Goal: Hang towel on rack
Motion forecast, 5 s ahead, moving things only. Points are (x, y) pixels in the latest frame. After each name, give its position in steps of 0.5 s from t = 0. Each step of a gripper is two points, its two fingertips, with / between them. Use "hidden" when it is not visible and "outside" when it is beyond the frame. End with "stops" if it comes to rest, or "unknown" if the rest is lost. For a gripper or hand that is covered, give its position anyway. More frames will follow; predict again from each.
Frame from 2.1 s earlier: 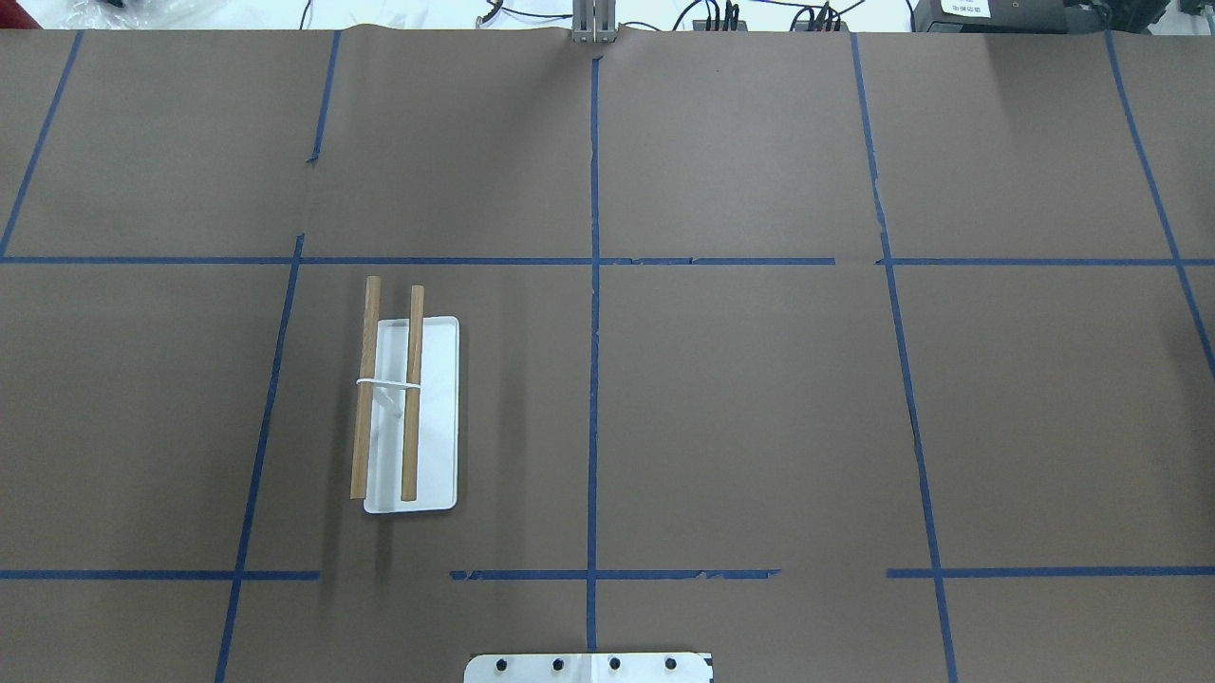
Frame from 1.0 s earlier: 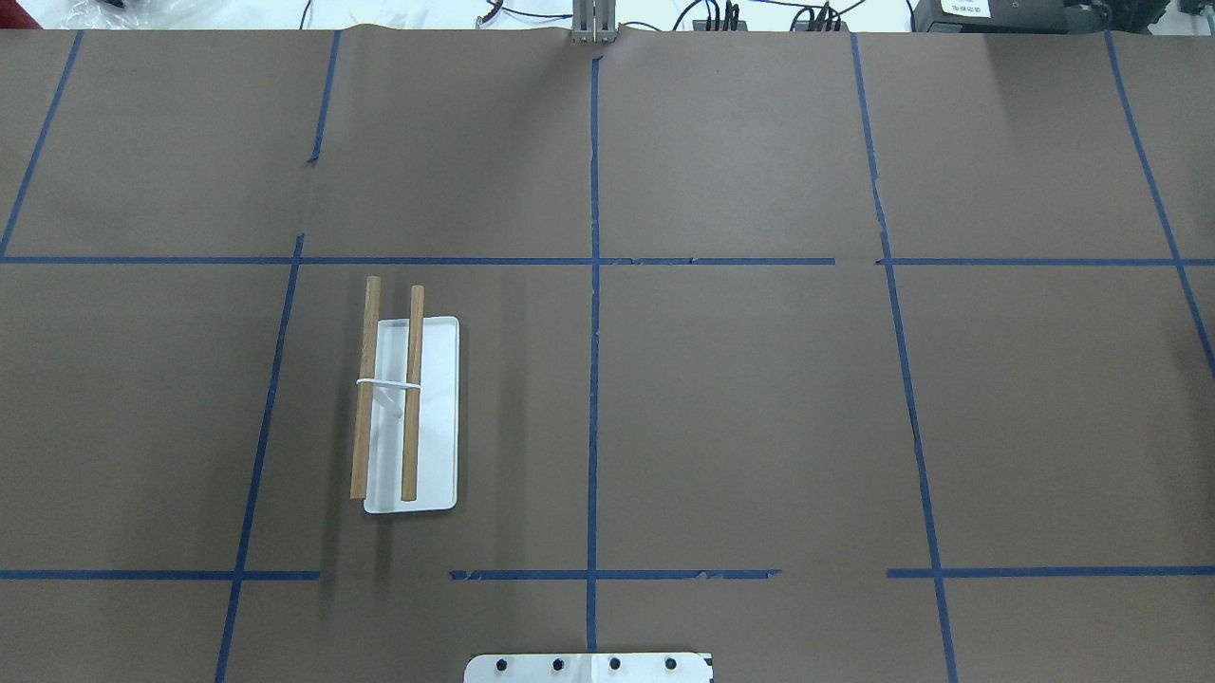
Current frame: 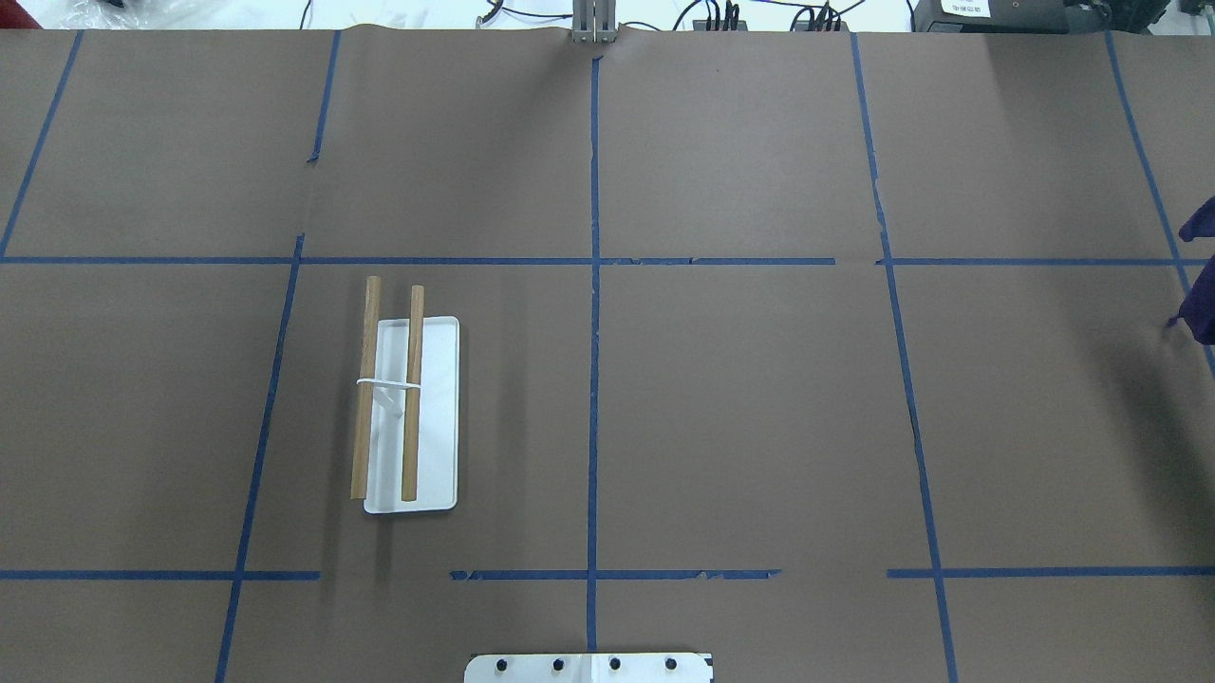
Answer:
purple towel: (1204, 281) (1118, 262) (903, 266) (793, 301) (699, 328) (677, 339) (669, 341) (666, 344) (672, 351) (619, 327) (607, 357)
robot's left gripper: outside outside (133, 154)/(205, 120) (332, 212)/(402, 159) (487, 279)/(558, 213) (553, 278)/(624, 207) (590, 263)/(659, 191) (618, 271)/(668, 221) (637, 259)/(638, 257) (628, 261)/(629, 259) (603, 271)/(604, 270)
robot's right gripper: outside (1184, 203)/(1185, 203) (953, 220)/(954, 220) (799, 263)/(800, 263) (717, 285)/(718, 285) (692, 298)/(693, 298) (682, 302)/(683, 302) (678, 303)/(678, 303) (682, 305)/(683, 305) (682, 298)/(708, 285) (717, 321)/(795, 282)

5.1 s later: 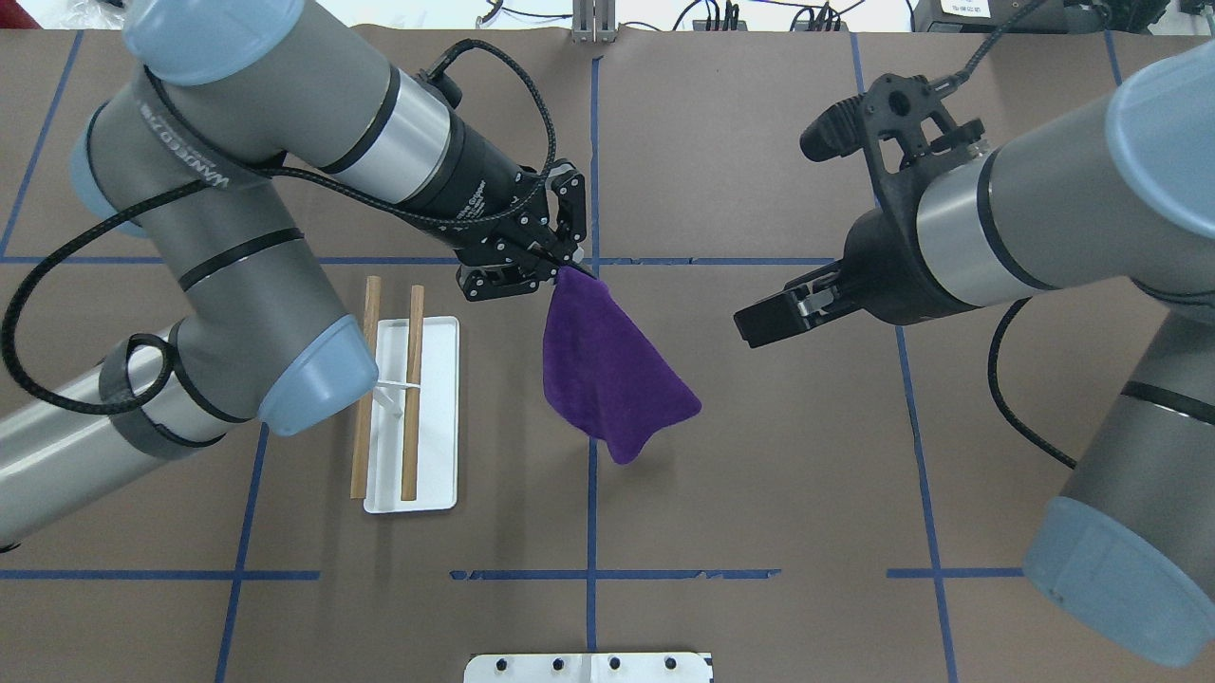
purple towel: (607, 370) (517, 385) (441, 392) (395, 386) (375, 385) (373, 387) (387, 392) (401, 395) stops
robot's left gripper: (586, 280)/(587, 279) (487, 313)/(488, 311) (376, 325)/(377, 324) (268, 321)/(269, 320) (250, 329)/(251, 328) (240, 337)/(242, 336) (231, 336)/(239, 332) (170, 344)/(229, 319) (30, 323)/(103, 321) outside outside
robot's right gripper: (745, 324)/(827, 285) (872, 308)/(956, 281) (921, 308)/(1006, 287) (925, 307)/(1010, 287) (930, 301)/(1016, 280) (934, 297)/(1019, 277) (938, 289)/(1024, 270) (975, 268)/(1063, 250) (1121, 244)/(1204, 223) outside outside

